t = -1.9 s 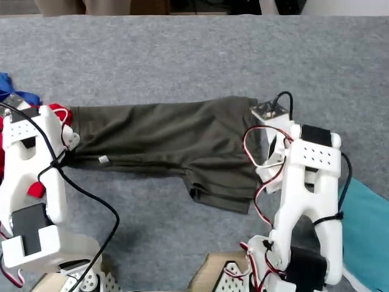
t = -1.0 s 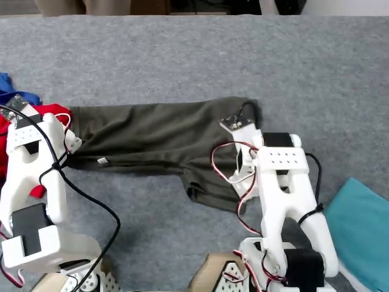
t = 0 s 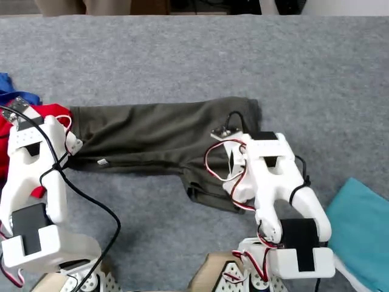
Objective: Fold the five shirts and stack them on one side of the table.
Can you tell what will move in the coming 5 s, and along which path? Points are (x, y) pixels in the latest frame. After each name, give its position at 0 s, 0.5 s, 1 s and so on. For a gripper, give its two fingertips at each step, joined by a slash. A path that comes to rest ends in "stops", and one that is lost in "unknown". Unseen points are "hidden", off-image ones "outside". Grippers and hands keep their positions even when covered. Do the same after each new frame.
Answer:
dark olive green T-shirt: (174, 144) (174, 144) (174, 142) (169, 133) (168, 132) (170, 134) (170, 137) (169, 140) stops
left gripper: (72, 159)/(68, 161) (72, 159)/(68, 161) (70, 157)/(67, 159) (63, 148)/(60, 151) (61, 146)/(58, 148) (61, 146)/(58, 148) (66, 147)/(62, 150) (77, 148)/(65, 157) (95, 164)/(71, 175) (104, 183)/(79, 186) (108, 172)/(79, 178)
right gripper: (245, 202)/(238, 206) (245, 201)/(239, 204) (245, 192)/(240, 194) (248, 152)/(243, 155) (247, 149)/(243, 151) (247, 159)/(242, 162) (246, 167)/(241, 170) (248, 173)/(239, 178) (252, 175)/(236, 184) stops

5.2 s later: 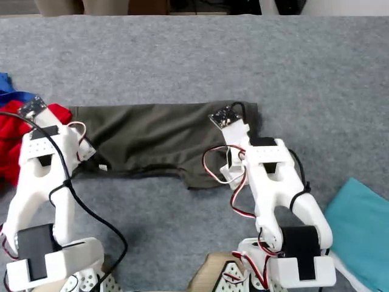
left gripper: (109, 167)/(79, 175) (97, 166)/(76, 173) (84, 164)/(73, 171) (75, 165)/(71, 169) (72, 158)/(69, 160) (72, 158)/(69, 160) (72, 158)/(69, 160) (72, 158)/(69, 160) (72, 158)/(69, 160) (72, 158)/(69, 160) (67, 144)/(63, 146)
right gripper: (252, 176)/(236, 186) (252, 176)/(236, 186) (252, 176)/(236, 186) (252, 176)/(236, 186) (252, 175)/(236, 184) (250, 170)/(233, 179) (245, 173)/(234, 179) (243, 177)/(235, 181) (242, 181)/(236, 184) (241, 181)/(236, 183) (242, 170)/(237, 172)

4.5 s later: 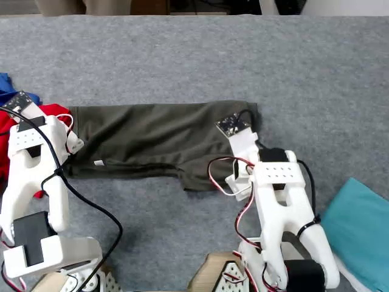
left gripper: (72, 158)/(69, 160) (67, 144)/(63, 146) (62, 134)/(58, 136) (57, 135)/(53, 137) (57, 135)/(53, 137) (57, 135)/(53, 137) (57, 135)/(53, 137) (57, 135)/(53, 137) (57, 135)/(53, 137) (57, 135)/(53, 137) (53, 135)/(50, 137)
right gripper: (241, 181)/(236, 183) (242, 170)/(237, 172) (242, 161)/(237, 164) (241, 163)/(236, 165) (249, 165)/(239, 170) (246, 169)/(230, 176) (238, 170)/(223, 179) (240, 165)/(225, 173) (241, 162)/(227, 170) (244, 164)/(228, 172) (234, 172)/(220, 180)

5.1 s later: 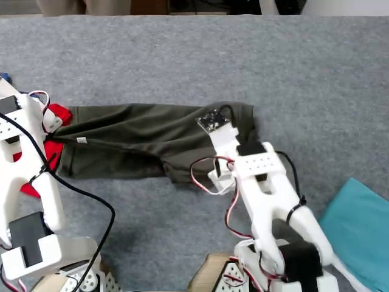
dark olive green T-shirt: (162, 142) (162, 142) (161, 142) (160, 141) (176, 119) (190, 115) (202, 137) (214, 159) (207, 144) (182, 99) (181, 99)
left gripper: (52, 135)/(49, 137) (52, 135)/(49, 137) (49, 130)/(46, 132) (44, 120)/(41, 123) (32, 77)/(27, 80) (22, 59)/(17, 62) (15, 78)/(10, 82) (9, 97)/(4, 101) (19, 98)/(14, 101) (52, 45)/(47, 47) (75, 42)/(70, 45)
right gripper: (232, 173)/(218, 182) (226, 176)/(219, 180) (232, 160)/(227, 162) (244, 132)/(239, 135) (302, 70)/(293, 73) (344, 41)/(334, 43) (363, 61)/(354, 63) (381, 80)/(375, 83) (373, 36)/(361, 39) (302, 1)/(294, 1) (280, 11)/(273, 14)

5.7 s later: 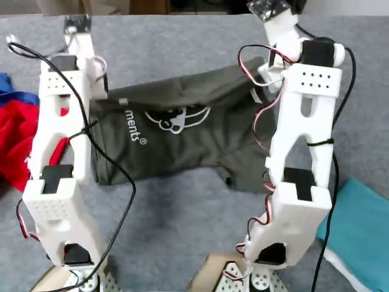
dark olive green T-shirt: (190, 130) (191, 132) (192, 134) (192, 137) (191, 137) (190, 138) stops
left gripper: (105, 101)/(100, 102) (106, 132)/(101, 133) (107, 155)/(102, 156) (109, 169)/(103, 170) (115, 175)/(106, 177) (114, 170)/(99, 175) (95, 152)/(81, 156) (114, 150)/(101, 156) (114, 150)/(106, 153) (119, 166)/(111, 168) (116, 179)/(109, 181)
right gripper: (268, 69)/(263, 72) (274, 101)/(269, 104) (279, 142)/(274, 145) (288, 165)/(282, 169) (287, 169)/(279, 175) (288, 155)/(275, 166) (280, 127)/(264, 140) (258, 114)/(246, 122) (266, 106)/(258, 111) (277, 95)/(269, 100) (273, 93)/(265, 98)

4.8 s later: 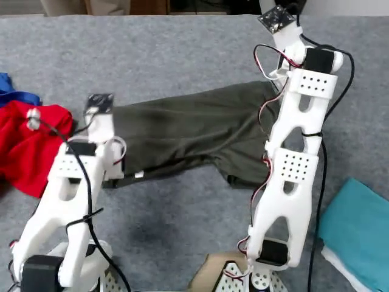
left gripper: (122, 175)/(113, 177) (109, 185)/(102, 187) (103, 171)/(97, 172) (98, 150)/(93, 152) (95, 137)/(91, 139) (95, 137)/(91, 139) (96, 137)/(91, 139) (98, 143)/(92, 145) (99, 157)/(92, 160) (99, 162)/(91, 165) (98, 162)/(91, 165)
right gripper: (283, 89)/(275, 93) (258, 99)/(250, 104) (260, 96)/(252, 101) (270, 89)/(262, 94) (273, 100)/(265, 105) (276, 126)/(269, 130) (287, 127)/(280, 131) (288, 133)/(282, 138) (281, 162)/(276, 169) (258, 181)/(255, 188) (250, 180)/(246, 188)

